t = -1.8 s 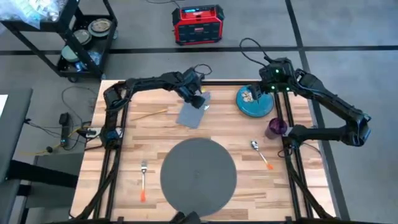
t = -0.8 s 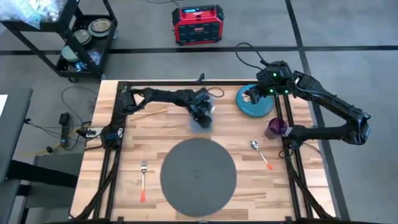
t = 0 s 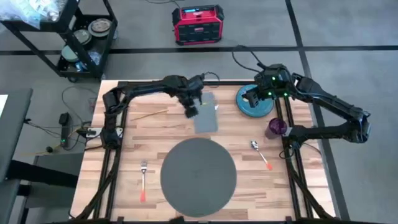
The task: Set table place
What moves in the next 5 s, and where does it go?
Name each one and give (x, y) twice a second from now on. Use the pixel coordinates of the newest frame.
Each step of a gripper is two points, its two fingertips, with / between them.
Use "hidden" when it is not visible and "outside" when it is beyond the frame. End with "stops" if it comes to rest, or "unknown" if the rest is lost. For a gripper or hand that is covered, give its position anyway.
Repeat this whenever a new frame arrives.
gold knife: (150, 114) (150, 114) (150, 114) (150, 114) (150, 114) (150, 114) (151, 110) (154, 104) (157, 98) (163, 114) (179, 136)
left gripper: (189, 117)/(197, 113) (163, 112)/(171, 108) (146, 121)/(153, 117) (143, 122)/(150, 118) (139, 125)/(146, 118) (142, 120)/(145, 116) (145, 115)/(146, 113) (148, 111)/(149, 109) (152, 106)/(154, 105) (160, 118)/(162, 116) (177, 139)/(178, 138)

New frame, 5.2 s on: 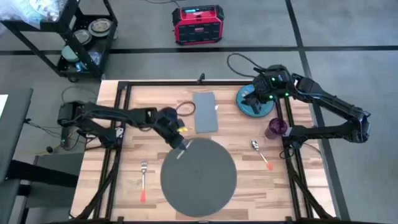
gold knife: (186, 146) (203, 158) (207, 161) (201, 164) (203, 163) (205, 162) (190, 157) (207, 159) (198, 158) (188, 156) (207, 159)
left gripper: (184, 150)/(185, 148) (196, 168)/(197, 166) (200, 170)/(201, 169) (196, 172)/(197, 170) (196, 172)/(198, 170) (198, 171)/(199, 169) (187, 162)/(188, 160) (200, 169)/(201, 167) (191, 166)/(192, 164) (182, 163)/(183, 161) (205, 166)/(206, 164)
right gripper: (242, 102)/(257, 114) (243, 106)/(261, 116) (240, 109)/(263, 116) (240, 108)/(264, 116) (239, 108)/(264, 116) (239, 108)/(264, 116) (239, 108)/(264, 115) (238, 106)/(262, 114) (238, 106)/(262, 113) (238, 106)/(262, 112) (259, 113)/(280, 123)

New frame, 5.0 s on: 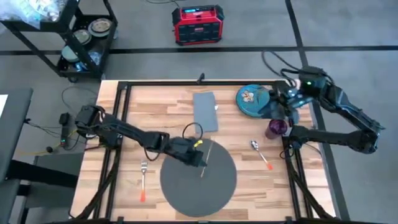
gold knife: (207, 159) (226, 149) (231, 155) (223, 159) (227, 164) (212, 169) (215, 170) (213, 172) (210, 173) stops
left gripper: (205, 166)/(206, 164) (228, 162)/(228, 161) (233, 160)/(233, 158) (223, 163)/(223, 161) (228, 167)/(228, 165) (213, 173)/(213, 171) (215, 176)/(215, 174) (213, 178)/(213, 176) (210, 179)/(210, 177) stops
right gripper: (259, 113)/(280, 123) (280, 123)/(292, 133) (286, 126)/(297, 134) (286, 126)/(297, 134) (286, 126)/(297, 134) (286, 126)/(297, 134) (283, 124)/(293, 132) stops

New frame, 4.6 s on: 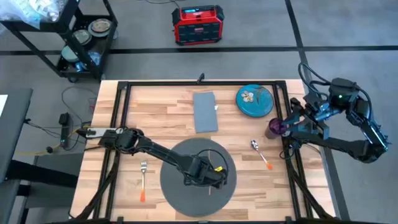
left gripper: (210, 179)/(210, 177) (210, 179)/(210, 177) (209, 178)/(209, 176) (212, 177)/(218, 168) (242, 151)/(252, 135) (225, 130)/(250, 120) (194, 120)/(216, 111) (182, 126)/(195, 119) (182, 128)/(195, 122) stops
right gripper: (282, 123)/(290, 132) (282, 123)/(290, 132) (282, 123)/(290, 132) (281, 124)/(290, 133) (278, 130)/(289, 140) (260, 131)/(274, 137) (245, 134)/(263, 142) (248, 149)/(256, 156) (250, 154)/(258, 161) (252, 155)/(259, 163) (255, 155)/(259, 160)

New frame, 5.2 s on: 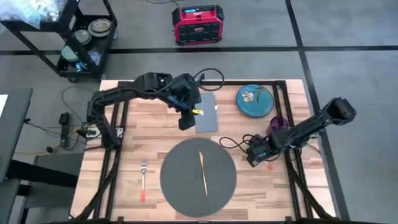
gold knife: (203, 174) (203, 174) (203, 174) (203, 174) (203, 174) (203, 174) (204, 174) (205, 175) (207, 176) (212, 174) (213, 172)
spoon with orange handle: (262, 155) (243, 159) (227, 164) (221, 170) (219, 172) (220, 171) (223, 171) (224, 171) (224, 172) (229, 169) (231, 168)
round dark gray placemat: (198, 177) (198, 177) (198, 177) (198, 177) (198, 177) (198, 177) (199, 178) (200, 178) (201, 178) (205, 176) (206, 174)
left gripper: (182, 129)/(195, 123) (185, 130)/(198, 124) (187, 131)/(200, 125) (188, 132)/(201, 126) (188, 132)/(201, 126) (190, 148)/(202, 141) (194, 173)/(205, 167) (199, 181)/(209, 175) (204, 188)/(213, 183) (208, 189)/(217, 184) (207, 185)/(217, 180)
right gripper: (257, 155)/(259, 158) (241, 159)/(243, 162) (227, 164)/(228, 167) (220, 169)/(222, 171) (218, 169)/(220, 173) (222, 169)/(227, 176) (231, 169)/(237, 177) (235, 168)/(242, 176) (239, 166)/(247, 174) stops

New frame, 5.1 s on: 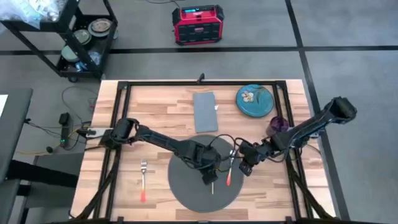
spoon with orange handle: (231, 168) (229, 170) (227, 172) (226, 173) stops
left gripper: (206, 184)/(216, 179) (202, 186)/(212, 181) (197, 188)/(207, 184) (194, 189)/(205, 185) (195, 189)/(205, 185) (195, 189)/(205, 184) (195, 189)/(205, 184) (195, 189)/(205, 184) (197, 187)/(207, 182) (201, 185)/(211, 180) (205, 185)/(215, 180)
right gripper: (240, 167)/(248, 175) (235, 168)/(243, 175) (230, 169)/(238, 175) (226, 170)/(234, 176) (228, 170)/(236, 177) (226, 170)/(234, 177) (224, 169)/(233, 176) (223, 168)/(232, 176) (227, 165)/(236, 172) (235, 159)/(244, 167) (237, 157)/(246, 166)

